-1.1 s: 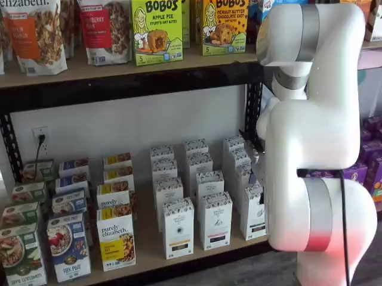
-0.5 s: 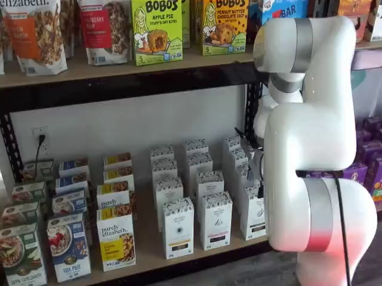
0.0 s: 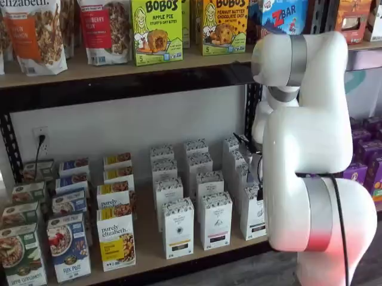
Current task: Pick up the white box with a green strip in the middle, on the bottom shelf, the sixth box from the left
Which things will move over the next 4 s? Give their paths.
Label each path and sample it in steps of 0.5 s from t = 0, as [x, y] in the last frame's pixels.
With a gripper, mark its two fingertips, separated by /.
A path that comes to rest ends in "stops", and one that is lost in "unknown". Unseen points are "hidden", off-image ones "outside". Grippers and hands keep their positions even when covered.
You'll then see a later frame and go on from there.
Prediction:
robot gripper: [259, 200]/[263, 192] [258, 203]/[261, 194] [259, 206]/[261, 197] [259, 209]/[261, 200] [260, 209]/[258, 201] [259, 209]/[258, 202] [261, 210]/[260, 203] [264, 209]/[263, 202] [268, 204]/[267, 197]

